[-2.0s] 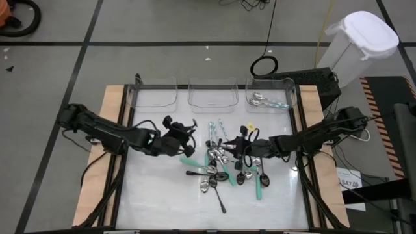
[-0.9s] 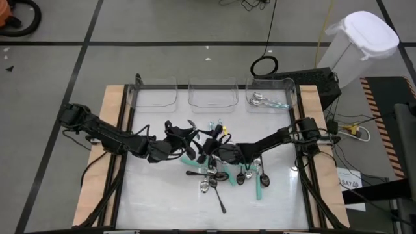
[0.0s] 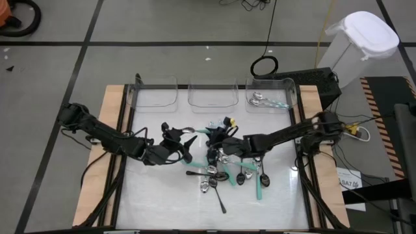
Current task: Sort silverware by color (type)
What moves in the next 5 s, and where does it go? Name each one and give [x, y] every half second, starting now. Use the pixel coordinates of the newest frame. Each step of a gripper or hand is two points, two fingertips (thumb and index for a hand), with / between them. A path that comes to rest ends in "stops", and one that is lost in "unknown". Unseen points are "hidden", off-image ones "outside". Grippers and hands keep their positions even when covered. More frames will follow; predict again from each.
teal-handled spoon: [198, 131] [217, 132] [218, 142] [220, 150] [220, 153] [220, 153] [217, 149] [220, 152] [225, 160] [224, 163] [225, 164]
robot's left gripper: [191, 128]/[197, 136] [191, 137]/[196, 146] [206, 152]/[207, 161] [225, 150]/[221, 157] [222, 147]/[220, 152] [220, 149]/[220, 150] [208, 143]/[208, 144] [206, 148]/[206, 149] [214, 157]/[214, 158] [218, 160]/[218, 162] [222, 166]/[221, 168]
robot's right gripper: [205, 130]/[206, 128] [230, 136]/[230, 135] [232, 153]/[232, 152] [232, 157]/[233, 155] [233, 160]/[233, 158] [233, 159]/[233, 157] [234, 159]/[234, 151] [231, 161]/[231, 152] [233, 171]/[231, 163] [236, 170]/[233, 164] [236, 170]/[235, 166]

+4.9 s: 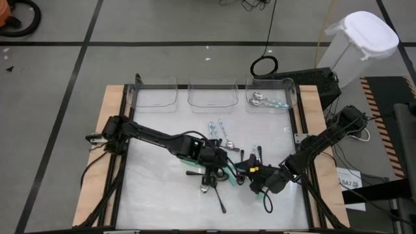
teal-handled spoon: [225, 164] [225, 164] [225, 164] [225, 164] [224, 163] [221, 153] [216, 136] [212, 120] [207, 105] [206, 97] [208, 94]
robot's left gripper: [221, 165]/[221, 167] [222, 166]/[221, 168] [223, 169]/[223, 171] [223, 169]/[223, 171] [224, 166]/[222, 173] [217, 148]/[216, 157] [193, 138]/[194, 144] [183, 127]/[184, 133] [183, 124]/[185, 130] [189, 132]/[189, 138] [192, 134]/[192, 139]
robot's right gripper: [236, 170]/[234, 165] [235, 170]/[234, 167] [235, 171]/[234, 169] [235, 170]/[235, 169] [235, 171]/[235, 170] [233, 160]/[232, 159] [233, 151]/[233, 149] [225, 122]/[224, 120] [213, 105]/[213, 104] [214, 97]/[214, 96] [216, 93]/[216, 91]

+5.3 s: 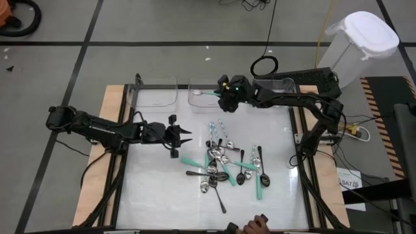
teal-handled spoon: [209, 93] [209, 93] [210, 94] [212, 94] [213, 95] [213, 97] stops
human hand: [237, 230]/[245, 226] [231, 225]/[240, 221] [230, 223]/[239, 219] [229, 221]/[240, 218] [233, 221]/[244, 219] [237, 222]/[248, 220] outside outside outside outside outside
robot's right gripper: [215, 93]/[214, 91] [212, 93]/[211, 91] [212, 94]/[211, 92] [213, 95]/[211, 91] [216, 93]/[213, 86] [220, 95]/[217, 88] [224, 102]/[223, 94] [216, 122]/[216, 119] [213, 116]/[213, 116] [212, 110]/[212, 110] [217, 115]/[217, 115]

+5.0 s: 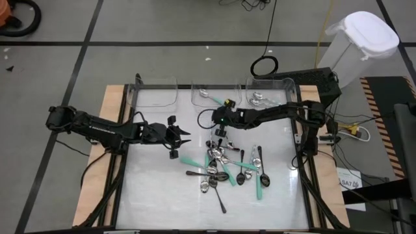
robot's left gripper: [191, 135]/[191, 140] [190, 135]/[191, 140] [190, 135]/[191, 140] [190, 135]/[191, 140] [190, 135]/[190, 141] [190, 135]/[190, 141] [190, 138]/[191, 143] [190, 141]/[190, 147] stops
robot's right gripper: [217, 115]/[217, 115] [233, 114]/[233, 114] [232, 108]/[232, 108] [230, 112]/[230, 112] [239, 138]/[239, 138] [242, 155]/[242, 155] [250, 160]/[250, 158] [265, 166]/[264, 163] [256, 173]/[256, 168] [255, 175]/[259, 170] [256, 177]/[262, 173]

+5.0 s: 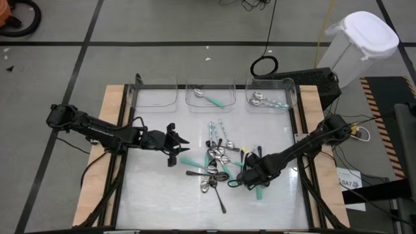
teal-handled spoon: [258, 178] [259, 178] [261, 177] [256, 161] [240, 138] [229, 114] [224, 101] [221, 95] [218, 88] [215, 91] [214, 94]
robot's right gripper: [256, 177]/[262, 173] [256, 177]/[259, 174] [260, 173]/[261, 172] [252, 158]/[253, 157] [236, 136]/[237, 135] [225, 112]/[226, 111] [219, 92]/[220, 90] [213, 84]/[214, 82] [212, 86]/[213, 85] [210, 89]/[211, 87] [211, 92]/[212, 91]

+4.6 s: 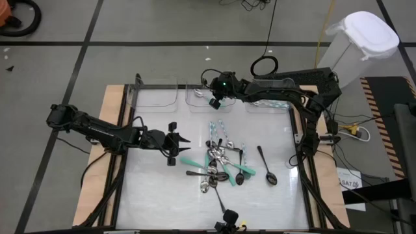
teal-handled spoon: [214, 91] [214, 95] [211, 103] [209, 106] stops
robot's left gripper: [191, 142]/[191, 148] [191, 142]/[191, 148] [191, 142]/[191, 148] [191, 142]/[191, 148] [188, 139]/[188, 146] [184, 148]/[184, 159] [191, 166]/[191, 177] [198, 169]/[197, 179] [197, 172]/[197, 176] stops
robot's right gripper: [211, 90]/[211, 88] [211, 92]/[212, 91] [211, 93]/[213, 91] [208, 100]/[209, 97] [211, 148]/[212, 145] [213, 167]/[213, 163] [216, 179]/[217, 175] [218, 183]/[219, 180] [216, 178]/[216, 174] [214, 172]/[215, 169] [223, 170]/[224, 166]

